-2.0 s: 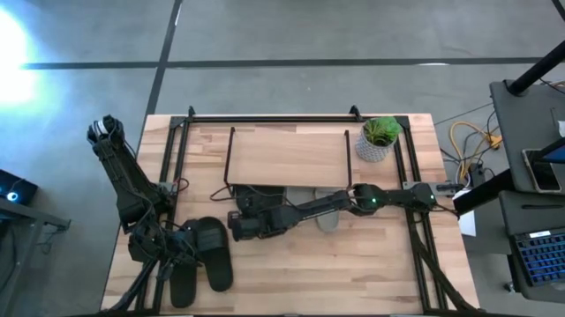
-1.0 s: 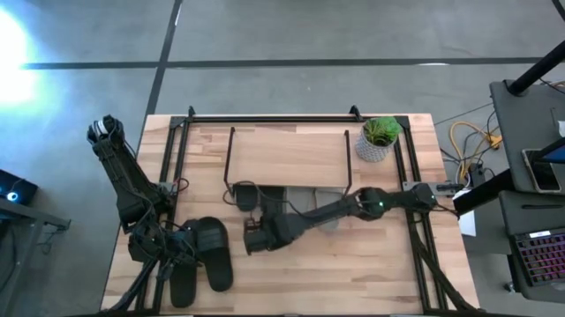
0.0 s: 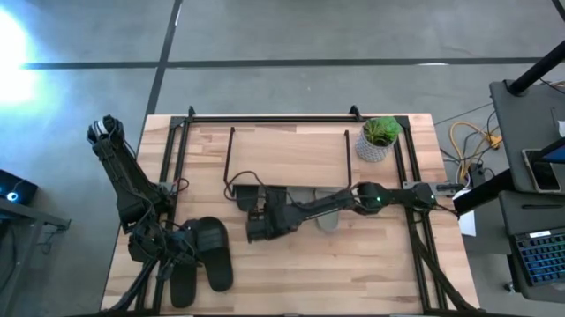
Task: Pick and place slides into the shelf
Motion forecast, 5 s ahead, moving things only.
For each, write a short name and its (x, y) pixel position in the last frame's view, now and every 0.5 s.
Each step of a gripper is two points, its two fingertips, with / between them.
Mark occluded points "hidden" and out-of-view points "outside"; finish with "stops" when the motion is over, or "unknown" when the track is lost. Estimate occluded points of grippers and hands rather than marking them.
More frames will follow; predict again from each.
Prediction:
robot's right gripper: (272, 203)/(272, 203) (262, 218)/(262, 218) (246, 218)/(246, 218) (244, 218)/(244, 218) (245, 206)/(245, 206) (249, 231)/(249, 231) (287, 240)/(287, 240) (251, 263)/(251, 263) (239, 257)/(239, 257) (294, 225)/(294, 225) (293, 239)/(293, 239)

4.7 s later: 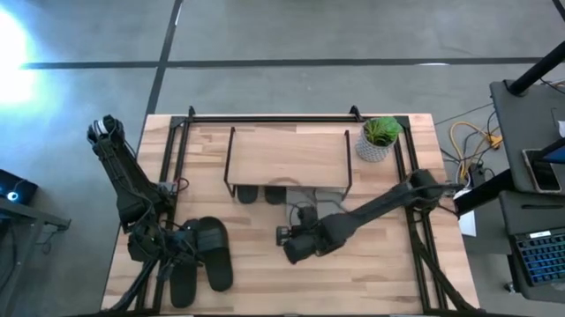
gray slide sandal: (299, 193) (299, 193) (299, 190) (300, 180) (301, 174) stops
gray slide sandal: (328, 198) (328, 198) (328, 198) (328, 198) (328, 198) (328, 198) (328, 198) (328, 193) (328, 187) (328, 178) (328, 173)
robot's right gripper: (293, 234)/(293, 234) (295, 234)/(295, 234) (296, 229)/(296, 229) (297, 214)/(297, 214) (289, 216)/(289, 216) (293, 233)/(293, 233) (319, 244)/(319, 244) (328, 233)/(328, 233) (331, 222)/(331, 222) (329, 205)/(329, 205) (302, 233)/(302, 233)

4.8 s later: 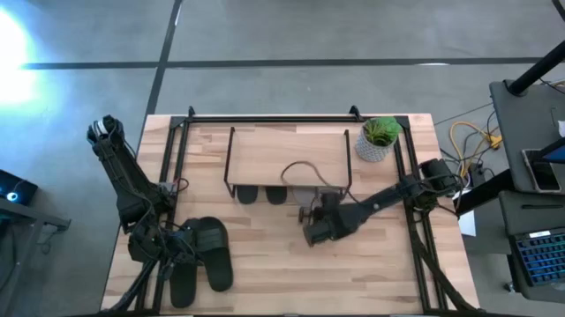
robot's left gripper: (204, 262)/(202, 265) (202, 266)/(201, 269) (178, 280)/(178, 280) (174, 269)/(172, 280) (177, 262)/(175, 275) (174, 243)/(172, 255) (179, 249)/(178, 260) (190, 258)/(190, 270) (181, 261)/(183, 272) (184, 256)/(186, 266) (178, 236)/(182, 244)
robot's right gripper: (318, 212)/(318, 212) (273, 271)/(275, 269) (248, 266)/(252, 257) (235, 256)/(241, 238) (235, 250)/(239, 231) (228, 241)/(236, 225) (240, 237)/(249, 221) (265, 233)/(274, 218) (289, 241)/(302, 229) (293, 244)/(307, 232) (294, 244)/(308, 232)

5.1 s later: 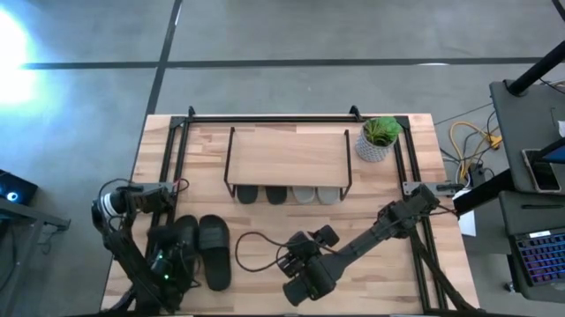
black slide with ribbed strap: (183, 255) (206, 227) (230, 198) (253, 170) (261, 170) (265, 168) (267, 163) (272, 160) (275, 159) stops
robot's left gripper: (178, 235)/(181, 241) (185, 252)/(185, 252) (228, 200)/(228, 200) (242, 144)/(242, 144) (258, 140)/(258, 140) (263, 147)/(263, 147) (264, 137)/(264, 137) (269, 138)/(269, 138) (271, 132)/(271, 133) (275, 134)/(277, 140) (273, 141)/(274, 149)
robot's right gripper: (295, 244)/(308, 233) (293, 239)/(306, 230) (292, 237)/(304, 228) (321, 182)/(331, 177) (351, 155)/(359, 154) (347, 163)/(355, 163) (345, 168)/(353, 168) (344, 171)/(352, 171) (338, 179)/(347, 179) stops

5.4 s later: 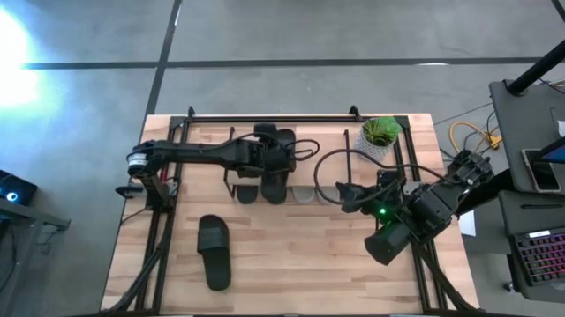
robot's left gripper: (275, 140)/(276, 149) (275, 142)/(276, 151) (273, 145)/(274, 154) (271, 146)/(272, 156) (261, 150)/(262, 161) (243, 171)/(244, 181) (234, 190)/(235, 201) (215, 195)/(215, 205) (201, 210)/(202, 220) (206, 237)/(208, 254) (213, 247)/(218, 262)
robot's right gripper: (337, 183)/(346, 183) (312, 226)/(318, 225) (300, 231)/(300, 231) (274, 214)/(274, 214) (276, 207)/(276, 207) (278, 199)/(278, 199) (281, 196)/(281, 196) (282, 216)/(282, 216) (305, 235)/(311, 229) (328, 266)/(339, 251) (341, 262)/(353, 248)

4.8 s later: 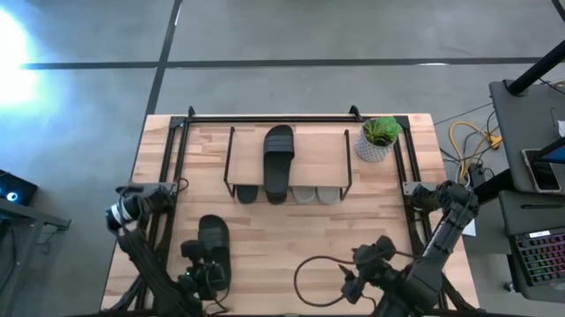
black slide with ribbed strap: (215, 252) (214, 248) (213, 244) (220, 241) (246, 224) (284, 189) (309, 165) (313, 155) (309, 160) stops
robot's left gripper: (213, 249)/(217, 265) (208, 234)/(216, 247) (209, 227)/(214, 235) (217, 225)/(217, 226) (238, 211)/(238, 211) (283, 169)/(283, 169) (304, 140)/(304, 140) (315, 124)/(315, 124) (310, 130)/(310, 130) (302, 128)/(305, 137) (305, 139)/(308, 149)
robot's right gripper: (339, 264)/(351, 250) (342, 260)/(354, 246) (343, 260)/(355, 246) (342, 259)/(355, 246) (348, 253)/(358, 244) (351, 227)/(359, 216) (362, 191)/(370, 181) (358, 194)/(366, 185) (358, 195)/(365, 186) (357, 197)/(365, 188) (356, 201)/(364, 192)

